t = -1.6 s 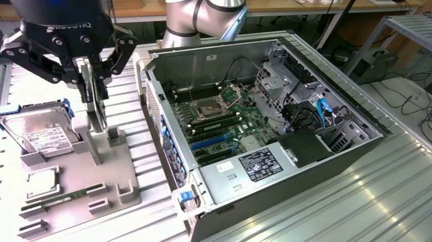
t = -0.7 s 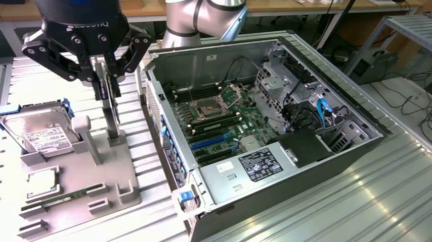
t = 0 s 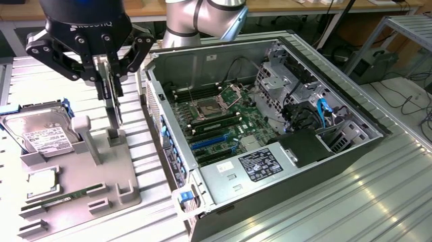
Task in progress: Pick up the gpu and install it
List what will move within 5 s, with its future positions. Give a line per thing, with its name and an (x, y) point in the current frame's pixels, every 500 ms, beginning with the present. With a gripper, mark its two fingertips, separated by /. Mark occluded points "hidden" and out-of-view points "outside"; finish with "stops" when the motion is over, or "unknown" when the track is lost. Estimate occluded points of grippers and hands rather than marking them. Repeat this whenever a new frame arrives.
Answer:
graphics card with black fan: (110, 91) (113, 90) (115, 90) (117, 90) (120, 89) (123, 89) (126, 88) (131, 87) (136, 86) (141, 86) (146, 85)
gripper: (119, 92)/(106, 95) (120, 92)/(107, 94) (122, 92)/(109, 94) (124, 92)/(111, 94) (126, 91)/(113, 93) (130, 90)/(118, 93) (134, 90)/(121, 92) (138, 89)/(126, 91) (141, 89)/(129, 91) (146, 88)/(134, 90) (152, 87)/(141, 89)

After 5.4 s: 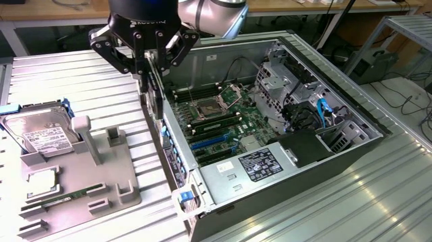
graphics card with black fan: (153, 84) (157, 83) (162, 82) (168, 81) (172, 81) (176, 80) (181, 79) (185, 79) (189, 78) (193, 78) (198, 77)
gripper: (158, 86)/(146, 88) (163, 85)/(151, 87) (167, 85)/(156, 87) (172, 84)/(161, 86) (176, 83)/(166, 85) (181, 83)/(170, 84) (185, 82)/(174, 84) (188, 82)/(178, 83) (193, 81)/(183, 83) (199, 80)/(189, 82) (203, 80)/(193, 81)

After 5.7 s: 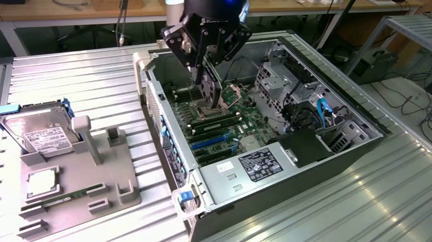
graphics card with black fan: (204, 76) (207, 76) (210, 75) (213, 75) (215, 74) (219, 74) (223, 73) (227, 72) (231, 72) (235, 71) (238, 71)
gripper: (208, 79)/(198, 80) (212, 78)/(202, 80) (214, 78)/(204, 79) (216, 78)/(206, 79) (218, 77)/(209, 79) (221, 77)/(212, 78) (225, 76)/(216, 78) (229, 76)/(220, 77) (233, 76)/(225, 77) (239, 75)/(230, 77) (244, 75)/(236, 77)

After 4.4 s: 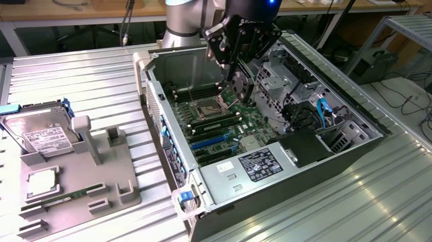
graphics card with black fan: (234, 71) (238, 71) (241, 70) (244, 69) stops
gripper: (237, 75)/(229, 77) (243, 75)/(234, 77) (248, 75)/(240, 76) stops

